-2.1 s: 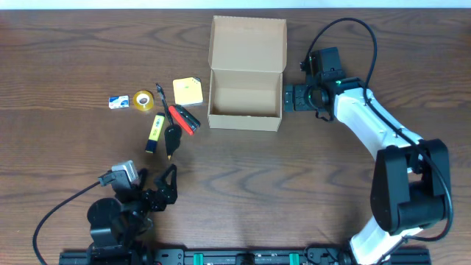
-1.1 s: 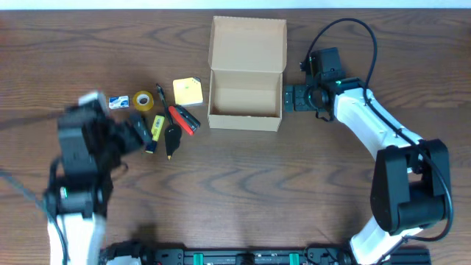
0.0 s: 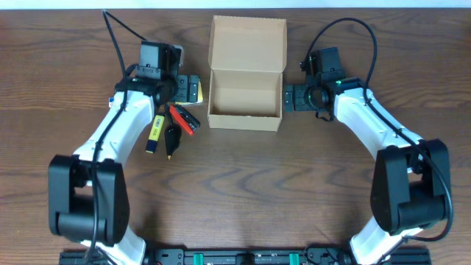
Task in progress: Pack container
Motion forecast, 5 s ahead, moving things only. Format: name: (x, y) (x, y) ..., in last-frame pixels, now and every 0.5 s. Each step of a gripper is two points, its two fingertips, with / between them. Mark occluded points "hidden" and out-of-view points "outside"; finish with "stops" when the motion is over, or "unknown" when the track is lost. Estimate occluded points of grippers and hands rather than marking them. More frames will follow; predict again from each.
yellow notepad: (188, 91) (188, 91) (188, 91) (188, 91) (188, 91) (187, 92) (180, 63) (179, 44) (223, 64) (235, 85) (235, 95)
robot's left gripper: (165, 81)/(197, 85) (173, 81)/(203, 83) (171, 81)/(201, 83) (172, 84)/(202, 85) (173, 89)/(203, 88) (175, 90)/(199, 88) (163, 57)/(189, 55) (151, 35)/(183, 35) (208, 53)/(239, 60) (222, 78)/(249, 83) (222, 90)/(249, 94)

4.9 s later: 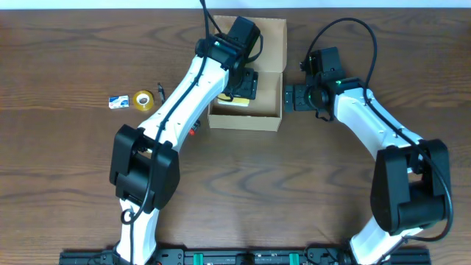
yellow notepad: (235, 95) (235, 97) (235, 99) (235, 101) (236, 103) stops
robot's left gripper: (223, 87)/(249, 91) (223, 91)/(249, 95) (223, 91)/(249, 95) (223, 93)/(249, 97) (222, 93)/(252, 98) (223, 90)/(252, 95) (201, 56)/(235, 62) (140, 70)/(174, 56) (148, 88)/(176, 73) (160, 107)/(183, 88) (177, 122)/(197, 102)

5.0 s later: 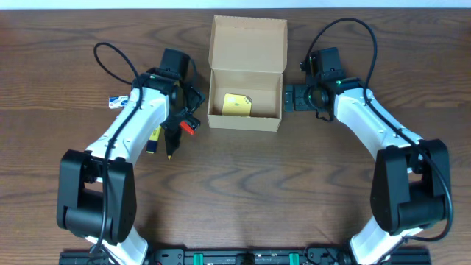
red and black stapler: (183, 119) (183, 119) (183, 119) (183, 119) (184, 118) (180, 103) (174, 78) (185, 62) (221, 62) (243, 63) (242, 71)
robot's left gripper: (177, 122)/(197, 102) (178, 123)/(195, 101) (180, 125)/(197, 104) (180, 125)/(196, 105) (182, 128)/(193, 114) (185, 124)/(190, 117) (170, 110)/(175, 104) (185, 48)/(190, 41) (236, 43)/(241, 37) (250, 57)/(255, 51) (246, 73)/(249, 66)

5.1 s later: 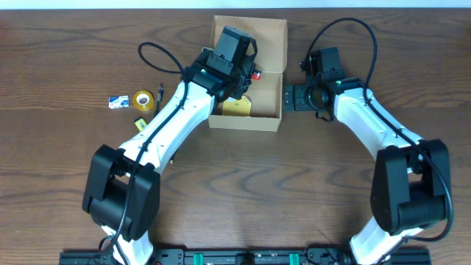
red and black stapler: (241, 73) (232, 80) (236, 87) (237, 90) (237, 91) (236, 90) stops
robot's left gripper: (246, 73)/(249, 65) (236, 80)/(238, 73) (242, 84)/(244, 77) (243, 90)/(245, 83) (238, 91)/(240, 84) (237, 87)/(239, 80) (235, 96)/(243, 71) (242, 85)/(243, 83) (247, 67)/(247, 67) (223, 58)/(231, 57) (183, 74)/(216, 81)

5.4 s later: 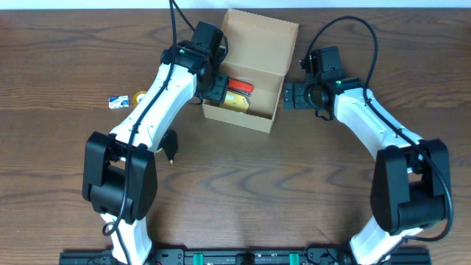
robot's left gripper: (201, 86)/(222, 92) (204, 89)/(216, 93) (206, 94)/(208, 94) (208, 98)/(209, 98) (210, 106)/(211, 106) (213, 107)/(213, 107) (210, 112)/(227, 112) (205, 91)/(226, 92) (154, 75)/(183, 77) (107, 74)/(141, 66) (137, 95)/(164, 79)

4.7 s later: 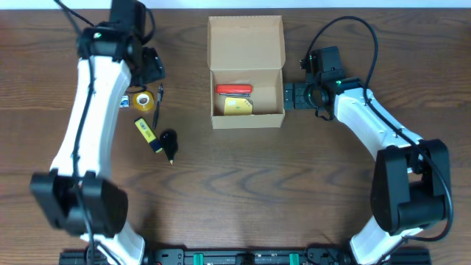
robot's left gripper: (118, 84)/(151, 73) (137, 99)/(161, 82) (140, 106)/(155, 87) (130, 104)/(141, 82) (135, 103)/(144, 82) (141, 106)/(150, 85) (143, 110)/(151, 90) (143, 110)/(149, 95) (141, 115)/(151, 92) (129, 113)/(138, 88) (131, 110)/(140, 85)

